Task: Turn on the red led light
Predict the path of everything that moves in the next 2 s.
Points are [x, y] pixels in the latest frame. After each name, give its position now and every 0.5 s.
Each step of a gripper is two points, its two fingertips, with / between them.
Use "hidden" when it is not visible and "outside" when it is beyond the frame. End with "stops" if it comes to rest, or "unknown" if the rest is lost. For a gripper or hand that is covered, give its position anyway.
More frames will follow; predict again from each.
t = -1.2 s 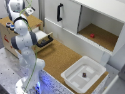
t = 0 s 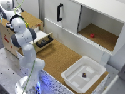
gripper: [9, 17]/[2, 19] [8, 16]/[1, 18] [6, 15]/[0, 18] [4, 17]/[2, 18] [4, 19]/[4, 19]

